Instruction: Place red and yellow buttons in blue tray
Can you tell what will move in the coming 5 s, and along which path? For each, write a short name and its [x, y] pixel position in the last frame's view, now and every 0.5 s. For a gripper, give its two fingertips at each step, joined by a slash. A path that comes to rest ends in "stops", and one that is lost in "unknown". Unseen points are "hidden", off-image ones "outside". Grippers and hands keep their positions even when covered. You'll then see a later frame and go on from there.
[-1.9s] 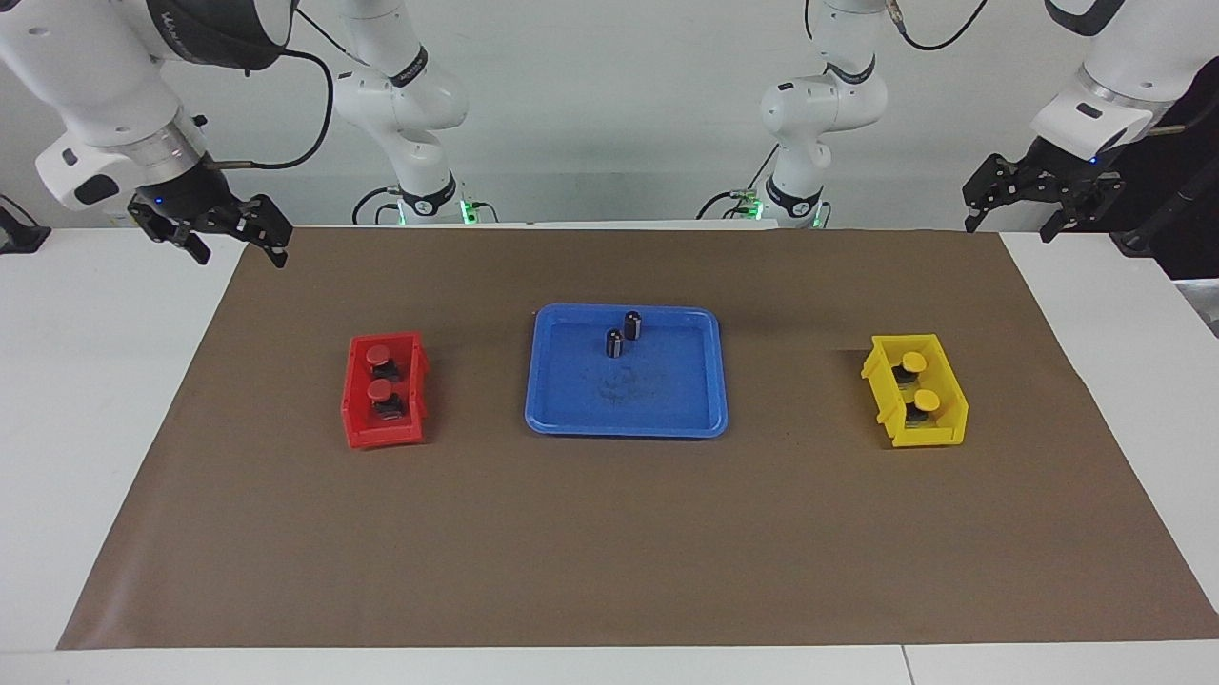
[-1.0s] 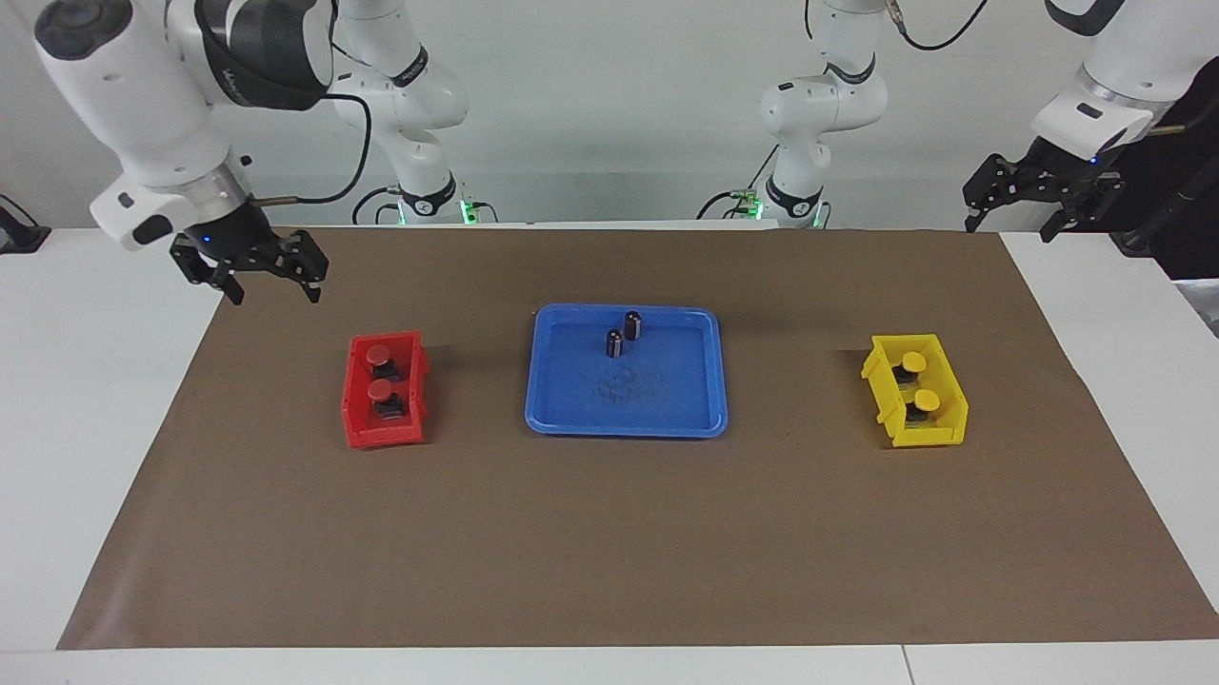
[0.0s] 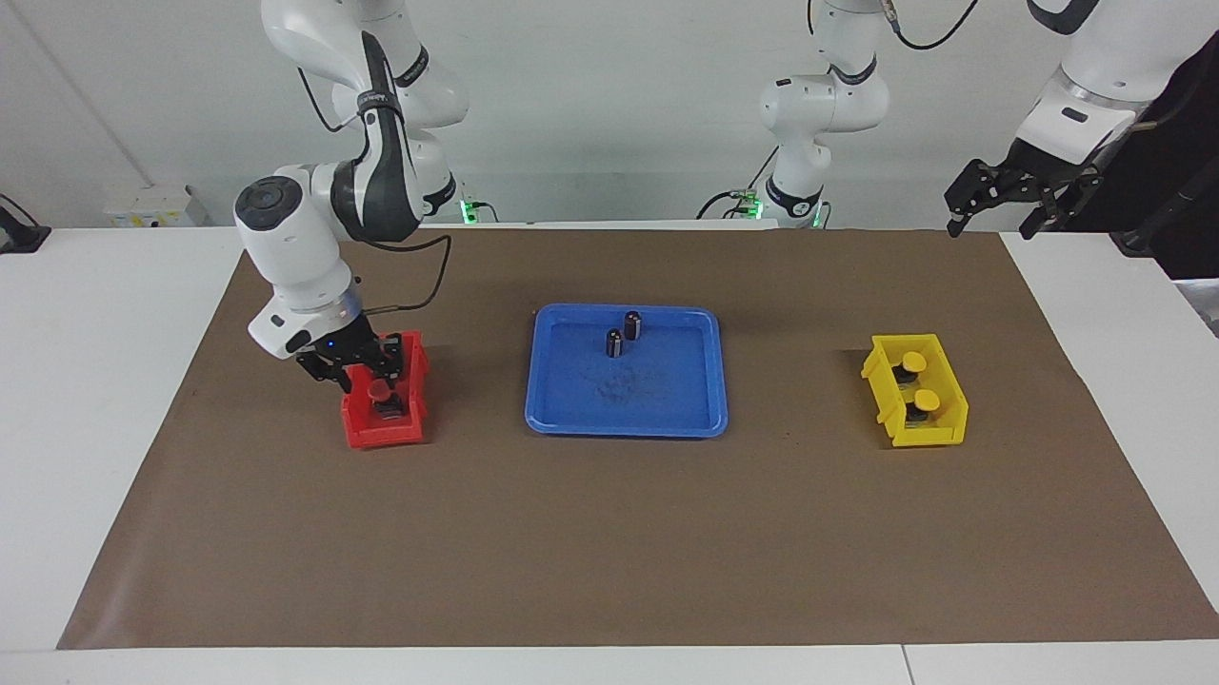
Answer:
red push button: [385, 398] [385, 398] [385, 398] [397, 391] [410, 384] [521, 379] [615, 380] stops
robot's left gripper: [958, 232]/[1025, 234] [983, 234]/[1045, 227] [987, 242]/[1049, 235] [980, 239]/[1042, 234] [985, 236]/[1054, 228] [973, 251]/[1041, 244] [926, 327]/[973, 325] [921, 375]/[959, 373] [923, 398]/[961, 396] [916, 406]/[954, 404] [912, 405]/[947, 404]
robot's right gripper: [349, 390]/[391, 386] [356, 395]/[395, 392] [360, 395]/[397, 391] [367, 395]/[391, 392] [360, 372]/[388, 368] [560, 371]/[586, 370] [607, 375]/[631, 376] [598, 381]/[630, 382] [509, 376]/[555, 376] [333, 355]/[375, 351] [358, 353]/[394, 349]

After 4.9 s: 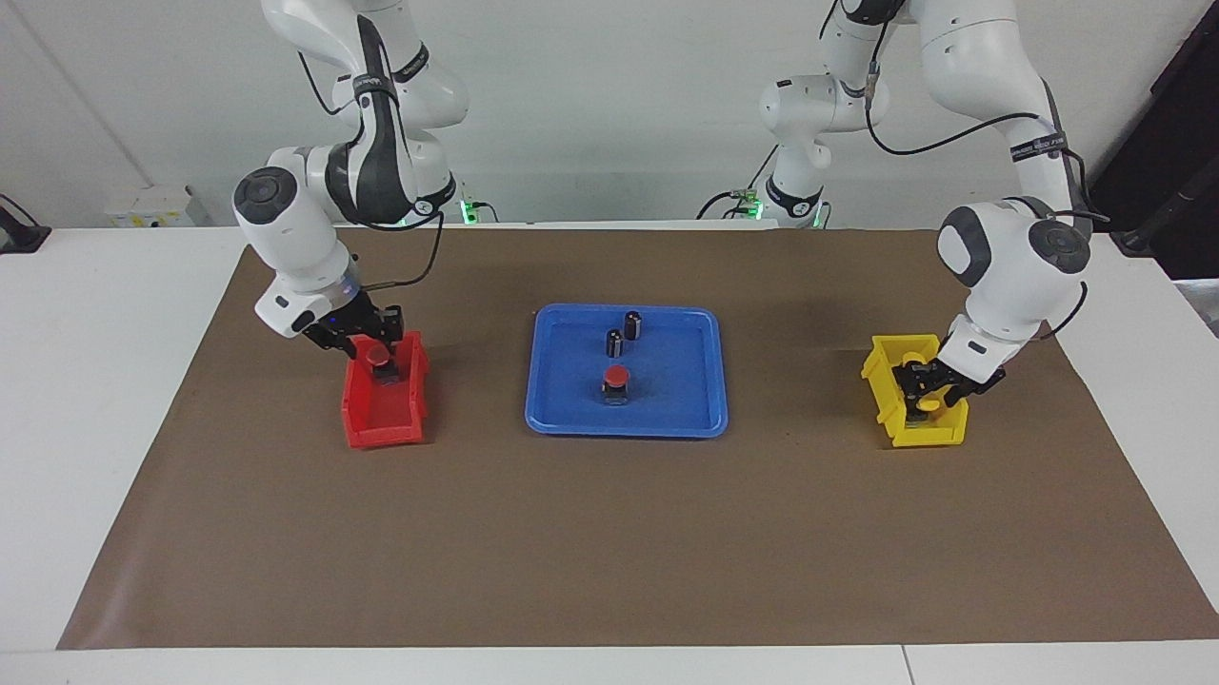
red push button: [383, 363] [383, 363] [383, 363] [383, 363] [390, 362] [442, 351] [527, 366] [560, 377] stops
yellow push button: [922, 405] [922, 398] [880, 362] [698, 356] [672, 370] [660, 375] stops
robot's left gripper: [912, 405]/[949, 404] [925, 406]/[948, 406] [867, 353]/[895, 350] [684, 357]/[707, 356] [660, 371]/[682, 370] [648, 378]/[681, 376] [730, 346]/[785, 341] [862, 352]/[916, 349] [900, 354]/[938, 352] stops
robot's right gripper: [355, 356]/[391, 352] [361, 357]/[395, 352] [363, 361]/[397, 357] [367, 361]/[397, 357] [365, 355]/[389, 352] [409, 339]/[436, 336] [517, 362]/[543, 361] [557, 377]/[581, 376] [553, 374]/[581, 373] [470, 358]/[527, 364] [318, 302]/[381, 309]

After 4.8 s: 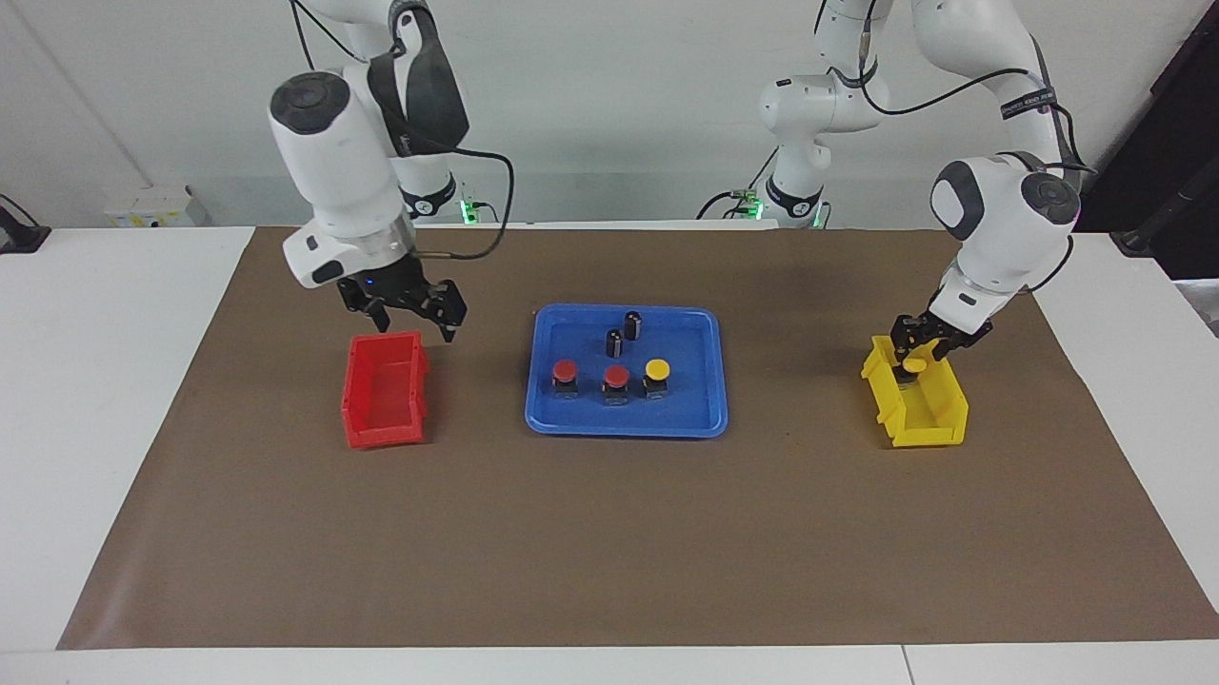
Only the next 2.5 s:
yellow push button: [910, 367] [889, 355] [867, 342] [796, 344] [707, 388] [703, 384]
robot's left gripper: [900, 360]/[936, 358] [896, 363]/[927, 362] [933, 342]/[958, 341] [758, 341]/[783, 339] [696, 382]/[719, 380] [689, 378]/[727, 376]
robot's right gripper: [366, 320]/[427, 329] [243, 265]/[308, 270] [233, 259]/[301, 261] stops

